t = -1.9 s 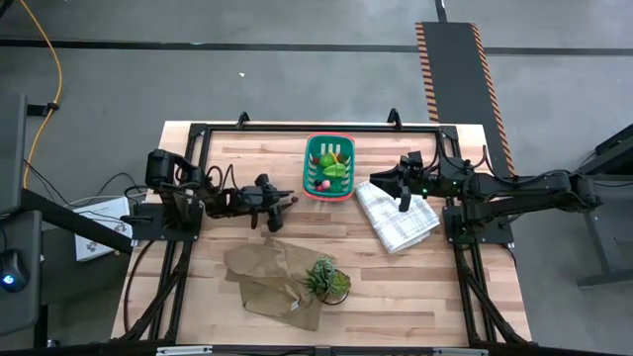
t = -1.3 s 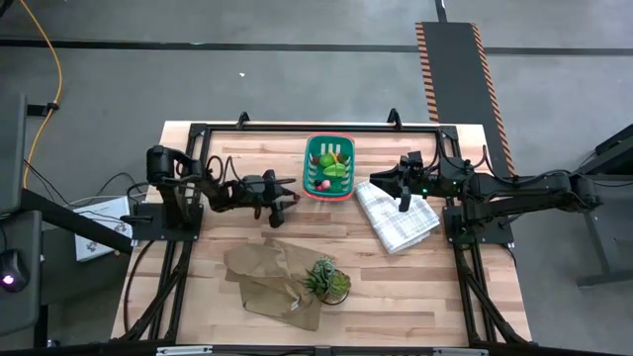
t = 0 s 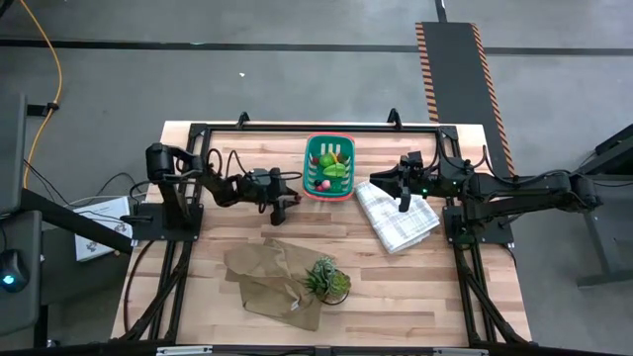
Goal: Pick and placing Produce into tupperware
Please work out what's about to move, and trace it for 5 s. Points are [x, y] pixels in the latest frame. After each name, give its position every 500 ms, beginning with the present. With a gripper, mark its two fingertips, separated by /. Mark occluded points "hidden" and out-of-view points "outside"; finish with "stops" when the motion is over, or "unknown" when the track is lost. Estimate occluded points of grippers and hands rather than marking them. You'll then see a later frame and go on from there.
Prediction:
small red grape: [298, 198] [298, 198] [298, 198] [300, 203] [303, 211] [305, 218] [308, 216] [307, 203] [301, 179] [297, 156] [302, 140]
robot's left gripper: [298, 195]/[299, 203] [297, 196]/[298, 204] [298, 198]/[298, 202] [298, 199]/[298, 200] [298, 208]/[298, 209] [302, 222]/[302, 224] [310, 218]/[310, 220] [306, 208]/[305, 210] [299, 192]/[299, 193] [293, 153]/[294, 154] [298, 137]/[299, 138]
robot's right gripper: [369, 180]/[370, 176] [369, 180]/[370, 176] [369, 180]/[370, 176] [369, 180]/[370, 176] [369, 181]/[370, 177] [369, 180]/[370, 177] [369, 181]/[370, 177] [369, 181]/[370, 177] [370, 178]/[370, 175] [371, 175]/[371, 172] [375, 168]/[375, 165]

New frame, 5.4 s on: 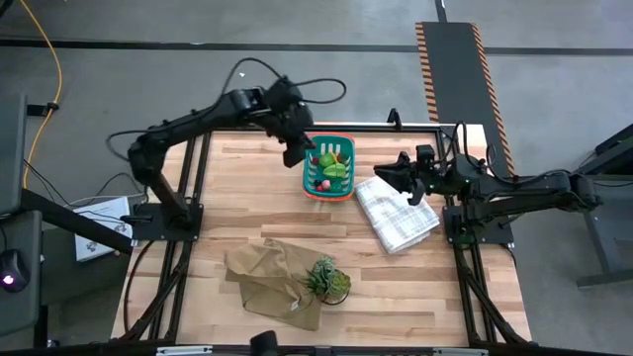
small red grape: [314, 146] hidden [319, 178] stops
robot's left gripper: [310, 145]/[311, 147] [318, 156]/[319, 157] [322, 159]/[323, 160] [321, 161]/[322, 162] [322, 160]/[323, 164] [326, 150]/[327, 156] [306, 121]/[307, 126] [261, 133]/[261, 138] [232, 154]/[232, 158] [224, 166]/[224, 170] [229, 179]/[227, 183]
robot's right gripper: [375, 171]/[374, 168] [372, 177]/[372, 174] [372, 178]/[371, 175] [371, 179]/[371, 175] [371, 179]/[371, 175] [371, 180]/[371, 176] [403, 170]/[401, 166] [436, 158]/[433, 154] [424, 157]/[422, 154] [419, 165]/[416, 163] [427, 160]/[424, 158]

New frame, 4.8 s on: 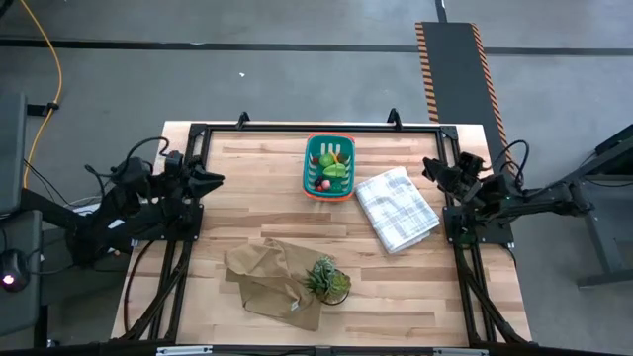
robot's left gripper: [224, 177]/[223, 181] [230, 184]/[228, 188] [238, 187]/[237, 192] [241, 191]/[239, 195] [249, 203]/[249, 208] [249, 218]/[247, 223] stops
robot's right gripper: [425, 162]/[422, 160] [425, 160]/[422, 159] [424, 161]/[421, 159] [419, 163]/[416, 162] [410, 170]/[408, 169] [410, 171]/[407, 169] [410, 171]/[408, 169] [410, 169]/[408, 168] [410, 169]/[408, 168] [437, 170]/[432, 167] [440, 185]/[440, 184]

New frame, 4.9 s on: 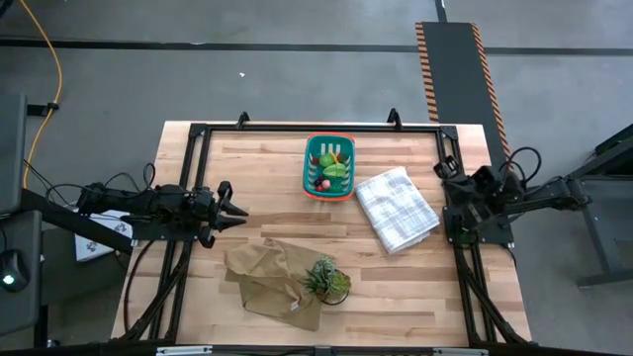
robot's right gripper: [444, 184]/[444, 184] [430, 190]/[430, 190] [422, 199]/[422, 199] [407, 206]/[407, 206] [401, 207]/[401, 207] [397, 206]/[397, 206] [396, 203]/[396, 203] [391, 208]/[391, 208] stops

